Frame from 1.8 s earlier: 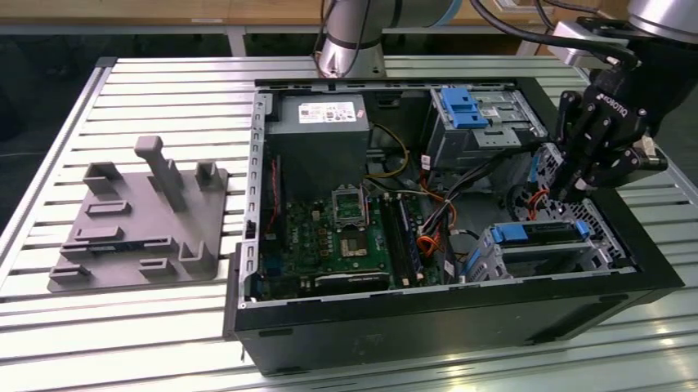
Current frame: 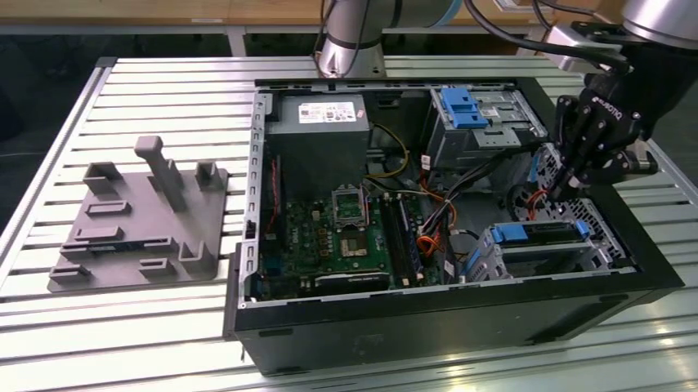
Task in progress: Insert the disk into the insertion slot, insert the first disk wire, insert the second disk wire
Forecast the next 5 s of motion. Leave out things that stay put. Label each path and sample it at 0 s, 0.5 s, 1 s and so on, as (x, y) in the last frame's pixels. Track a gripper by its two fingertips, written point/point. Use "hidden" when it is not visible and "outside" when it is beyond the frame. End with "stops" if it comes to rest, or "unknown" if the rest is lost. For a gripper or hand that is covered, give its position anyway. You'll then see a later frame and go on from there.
gripper: (557, 195)/(560, 199) (556, 194)/(558, 198) (557, 195)/(560, 199) (559, 197)/(562, 201) (561, 201)/(564, 205) (561, 202)/(564, 206) stops

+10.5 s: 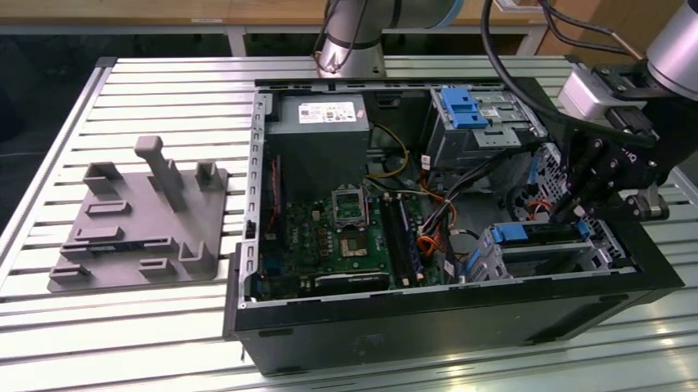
gripper: (560, 216)/(563, 221) (560, 217)/(563, 222) (560, 220)/(563, 225) (560, 221)/(563, 226) (560, 222)/(562, 227) (559, 223)/(562, 228) (559, 224)/(561, 229) (557, 221)/(564, 233) (561, 206)/(576, 230) (572, 193)/(588, 217) (576, 187)/(592, 211)

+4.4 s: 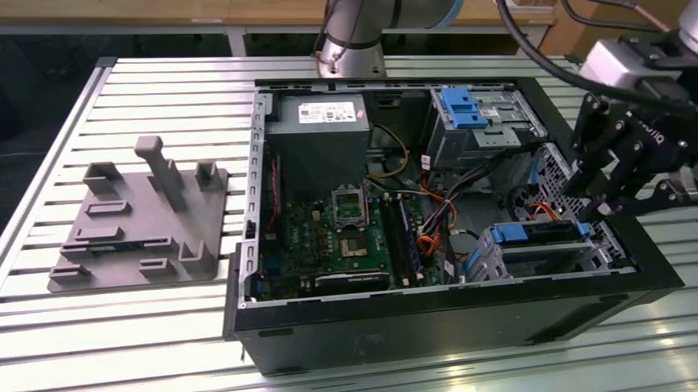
gripper: (570, 196)/(585, 220) (576, 187)/(592, 211) (576, 187)/(592, 212) (576, 187)/(592, 212) (574, 185)/(590, 209) (565, 171)/(580, 194) (558, 165)/(573, 185) (553, 162)/(568, 181) (545, 163)/(560, 180) (533, 167)/(548, 184) (530, 169)/(546, 185)

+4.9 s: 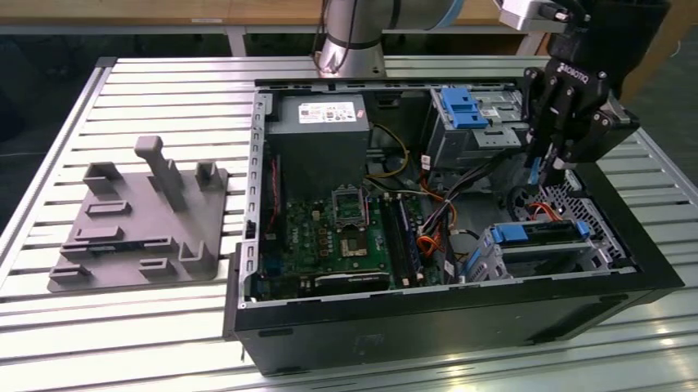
gripper: (530, 169)/(546, 185) (529, 170)/(545, 185) (528, 169)/(544, 183) (530, 172)/(537, 178) (529, 177)/(535, 182) (527, 179)/(534, 184) stops

